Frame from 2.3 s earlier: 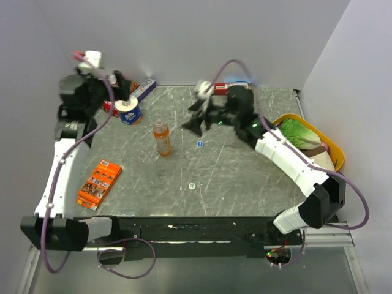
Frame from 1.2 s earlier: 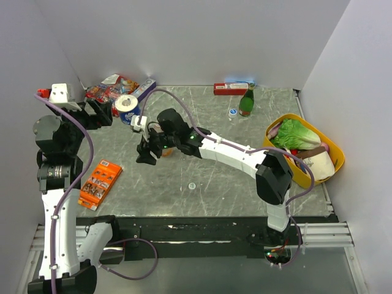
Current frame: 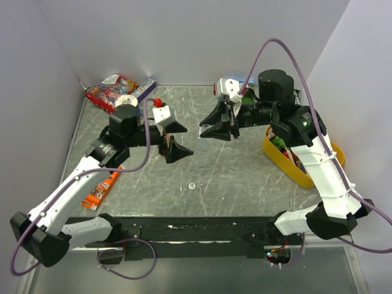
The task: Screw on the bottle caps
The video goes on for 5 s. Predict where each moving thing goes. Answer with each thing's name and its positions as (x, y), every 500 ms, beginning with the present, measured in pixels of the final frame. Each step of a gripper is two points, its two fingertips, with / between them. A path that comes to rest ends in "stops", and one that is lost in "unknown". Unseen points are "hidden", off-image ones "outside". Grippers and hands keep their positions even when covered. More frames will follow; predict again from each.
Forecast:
clear plastic bottle: (203, 138) (202, 135) (200, 135) (198, 134) (187, 136) (163, 142) (148, 136) (140, 132) (139, 130) (141, 129) (142, 128)
robot's left gripper: (187, 131)/(193, 152) (204, 139)/(205, 163) (205, 139)/(207, 162) (206, 144)/(207, 162) (195, 146)/(197, 160) (170, 143)/(176, 158) (144, 143)/(154, 154) (141, 141)/(151, 151) (141, 141)/(152, 150) stops
robot's right gripper: (200, 133)/(200, 125) (202, 126)/(202, 119) (200, 126)/(200, 119) (200, 124)/(200, 117) (203, 123)/(207, 102) (198, 114)/(199, 104) (205, 145)/(201, 139) (203, 151)/(199, 144) (199, 144)/(195, 137) (201, 147)/(197, 140) (202, 147)/(198, 140)

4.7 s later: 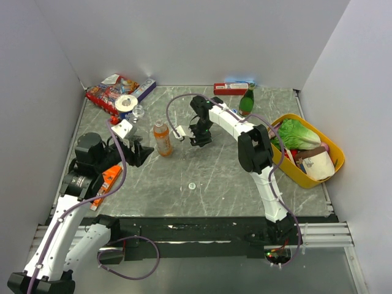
clear plastic bottle: (141, 128) (142, 128) (143, 129) (148, 135) (166, 154) (184, 173) (186, 175) (186, 175) (185, 174) (186, 168) (188, 162)
robot's left gripper: (143, 139)/(153, 148) (144, 140)/(154, 149) (144, 140)/(155, 149) (148, 143)/(157, 154) (180, 163)/(181, 178) (188, 171)/(188, 186) (190, 170)/(191, 185) (190, 169)/(191, 184) (189, 166)/(191, 181) (188, 163)/(191, 177) (188, 160)/(193, 173)
robot's right gripper: (202, 147)/(198, 140) (202, 148)/(199, 142) (201, 148)/(199, 143) (205, 149)/(203, 145) (218, 144)/(215, 136) (213, 172)/(208, 165) (208, 173)/(202, 167) (208, 174)/(202, 168) (207, 174)/(202, 168) (212, 166)/(209, 159) (204, 156)/(203, 148)

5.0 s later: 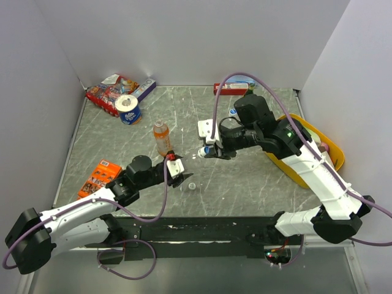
clear plastic bottle: (188, 162) (184, 159) (181, 158) (177, 157) (175, 160) (174, 162) (177, 165) (181, 171) (184, 174) stops
blue and white bottle cap: (205, 151) (198, 147) (191, 144) (185, 142) hidden hidden hidden (196, 164) (198, 166) (199, 168) (199, 170)
robot's left gripper: (188, 160)/(193, 173) (186, 154)/(192, 167) (182, 151)/(190, 163) (181, 153)/(190, 164) (179, 156)/(188, 167) (179, 157)/(188, 168) (182, 159)/(190, 170) (187, 170)/(192, 182) (189, 174)/(193, 187) stops
robot's right gripper: (204, 156)/(203, 148) (200, 151)/(199, 142) (193, 147)/(194, 139) (188, 145)/(189, 137) (186, 148)/(185, 141) (185, 156)/(184, 142) (198, 168)/(195, 143) (217, 158)/(214, 133) (213, 178)/(201, 161) (206, 177)/(196, 164) (204, 174)/(196, 165)

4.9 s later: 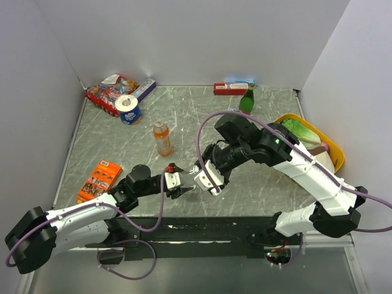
clear plastic bottle: (185, 177) (185, 177) (180, 173) (177, 169) (175, 165) (174, 158) (174, 155) (175, 166) (177, 177) (179, 179) (181, 177)
blue and white bottle cap: (199, 170) hidden hidden (187, 160) (187, 156) (181, 145) (177, 141) (182, 156) (187, 170) (192, 173) (194, 172)
robot's left gripper: (190, 174)/(193, 187) (190, 174)/(193, 187) (185, 165)/(190, 178) (181, 160)/(188, 172) (179, 157)/(187, 168) (176, 152)/(185, 162) (175, 151)/(185, 159) (176, 157)/(185, 167) (180, 174)/(184, 187) (184, 173)/(186, 187) (186, 173)/(188, 186)
robot's right gripper: (204, 175)/(196, 164) (202, 173)/(197, 167) (196, 167)/(190, 161) (191, 163)/(187, 155) (190, 161)/(187, 153) (182, 148)/(182, 141) (177, 142)/(179, 136) (195, 148)/(197, 124) (206, 166)/(198, 152) (205, 176)/(194, 165) (203, 178)/(192, 168)

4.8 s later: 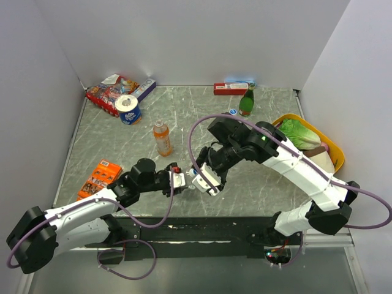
clear plastic bottle: (181, 178) (181, 176) (177, 155) (173, 148) (178, 167) (180, 174) (181, 174) (178, 152) (179, 159) (180, 167) (181, 171)
blue and white bottle cap: (194, 172) hidden (179, 134) (177, 133) (187, 158) hidden hidden (187, 139) (189, 149) (193, 160) (195, 166)
robot's left gripper: (185, 173)/(187, 187) (186, 172)/(188, 186) (173, 150)/(183, 159) (172, 152)/(182, 158) (180, 168)/(185, 181) (185, 168)/(187, 182) (185, 170)/(187, 184) (175, 156)/(184, 166) (171, 153)/(181, 161) (183, 173)/(185, 187) (185, 172)/(187, 186)
robot's right gripper: (204, 179)/(192, 168) (198, 176)/(193, 170) (180, 137)/(182, 131) (178, 140)/(185, 123) (203, 158)/(197, 137) (203, 177)/(191, 163) (197, 173)/(193, 167) (189, 144)/(190, 139) (199, 142)/(201, 131) (200, 163)/(193, 146) (200, 175)/(191, 163)

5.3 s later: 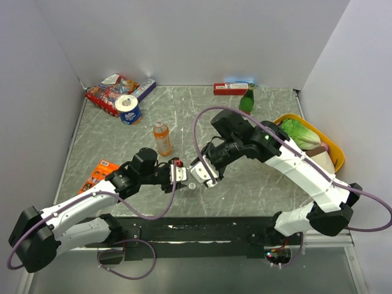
clear plastic bottle: (182, 172) (184, 142) (177, 143) (181, 165) (182, 166) (183, 167) (183, 152) (181, 141) (181, 170) stops
blue and white bottle cap: (195, 167) (192, 129) (183, 129) (193, 157) hidden hidden (189, 129) (188, 127) (195, 165) (195, 170) hidden
robot's left gripper: (186, 171)/(187, 185) (179, 148)/(189, 157) (175, 155)/(184, 164) (182, 175)/(183, 188) (184, 172)/(184, 186) (185, 172)/(185, 186) (179, 155)/(185, 167) (170, 141)/(180, 149) (182, 170)/(183, 184) stops
robot's right gripper: (197, 172)/(192, 165) (190, 132)/(193, 126) (203, 118)/(207, 106) (200, 171)/(192, 156) (199, 171)/(192, 162) (198, 170)/(193, 161) (193, 149)/(192, 141) (185, 121)/(191, 115) (208, 172)/(202, 157) (201, 173)/(193, 162) (200, 174)/(193, 166)

